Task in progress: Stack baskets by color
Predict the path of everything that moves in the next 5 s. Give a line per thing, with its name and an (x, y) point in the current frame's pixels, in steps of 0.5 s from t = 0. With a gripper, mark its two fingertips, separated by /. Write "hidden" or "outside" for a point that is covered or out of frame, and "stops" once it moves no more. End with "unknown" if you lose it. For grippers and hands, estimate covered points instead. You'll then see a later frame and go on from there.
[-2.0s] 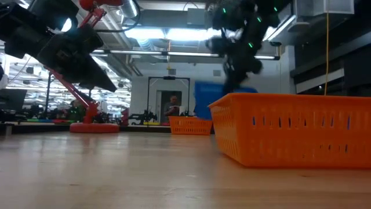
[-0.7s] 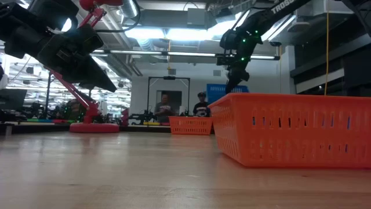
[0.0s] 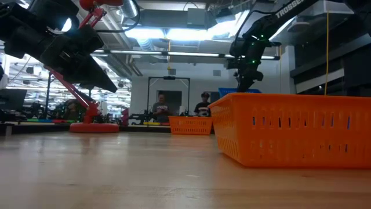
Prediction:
right gripper: (238, 97)/(240, 96) (238, 97)/(241, 97) (235, 98)/(241, 97) (237, 101)/(241, 100) (243, 105)/(247, 104) (254, 92)/(256, 91) (255, 106)/(259, 105) (249, 120)/(254, 119) (254, 118)/(259, 117) (275, 103)/(281, 102) (299, 82)/(304, 81)

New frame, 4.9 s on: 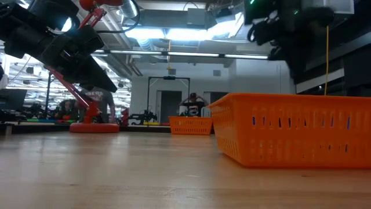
blue plastic basket: hidden hidden hidden hidden hidden hidden (260, 64) (239, 72) (239, 92) hidden hidden
right gripper: (294, 82)/(299, 81) (316, 80)/(323, 79) (318, 90)/(328, 89) (316, 102)/(328, 102) (317, 120)/(330, 120) (319, 125)/(323, 125) (254, 55)/(257, 54) (239, 70)/(242, 69) (239, 93)/(242, 92) (238, 101)/(242, 101) (237, 106)/(242, 106)

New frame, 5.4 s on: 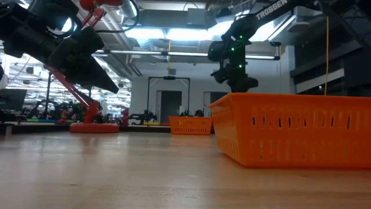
right gripper: (237, 110)/(242, 110) (236, 112)/(241, 111) (235, 117)/(239, 117) (230, 115)/(234, 114) (231, 111)/(235, 110) (244, 96)/(246, 95) (246, 105)/(250, 105) (237, 118)/(241, 117) (234, 120)/(239, 120) (235, 111)/(239, 110) (266, 98)/(269, 96)

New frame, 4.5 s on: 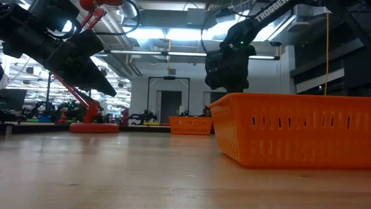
left gripper: (114, 96)/(116, 93) (114, 96)/(116, 93) (113, 97)/(116, 94) (113, 98)/(115, 95) (113, 98)/(115, 95) (113, 98)/(115, 95) (113, 98)/(115, 95) (109, 94)/(118, 89) (94, 83)/(127, 70) (90, 87)/(123, 81) (89, 88)/(122, 85)
right gripper: (235, 109)/(239, 109) (268, 97)/(271, 95) (326, 62)/(331, 60) (361, 60)/(365, 57) (363, 100)/(370, 98) (346, 118)/(358, 118) (273, 120)/(287, 120) (216, 99)/(234, 103) (224, 37)/(260, 48) (277, 28)/(302, 43) (259, 26)/(284, 44)

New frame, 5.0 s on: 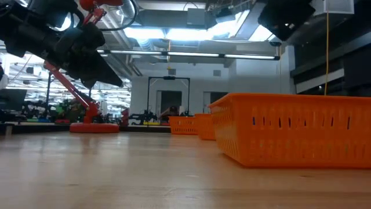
orange plastic basket: (298, 130) (295, 129) (268, 128) (215, 127) (193, 127) (193, 127) (193, 127) (193, 127) (191, 126) (179, 126) (168, 125)
orange plastic basket: (220, 127) (220, 127) (220, 127) hidden (220, 127) (220, 127) (220, 127) (220, 126) (222, 123) (227, 123) (226, 113)
left gripper: (89, 88)/(122, 85) (87, 90)/(119, 88) (86, 92)/(118, 90) (86, 92)/(118, 90) (88, 90)/(119, 87) (100, 75)/(133, 66) (138, 49)/(171, 40) (173, 76)/(210, 79) (172, 114)/(207, 115) (188, 115)/(207, 115) (200, 105)/(205, 105)
right gripper: (259, 22)/(284, 41) (265, 86)/(289, 93) (253, 124)/(278, 125) (209, 120)/(228, 121) (184, 92)/(188, 91) (245, 69)/(248, 68) (300, 81)/(304, 80) (325, 90)/(329, 91) (332, 90)/(336, 91) stops

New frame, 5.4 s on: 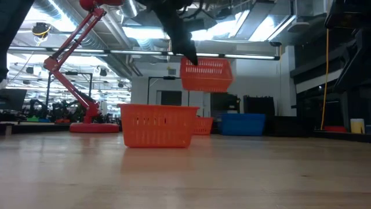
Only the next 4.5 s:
orange plastic basket: (206, 74) (197, 87) (191, 96) (189, 101) (191, 110) (193, 119) (194, 124) stops
left gripper: (195, 65)/(197, 63) (188, 81)/(190, 79) (183, 92)/(185, 91) (183, 94)/(185, 92) (185, 94)/(188, 92) (185, 105)/(191, 104) (184, 112)/(193, 112) (172, 89)/(177, 89) (166, 99)/(173, 99) (135, 102)/(147, 102)

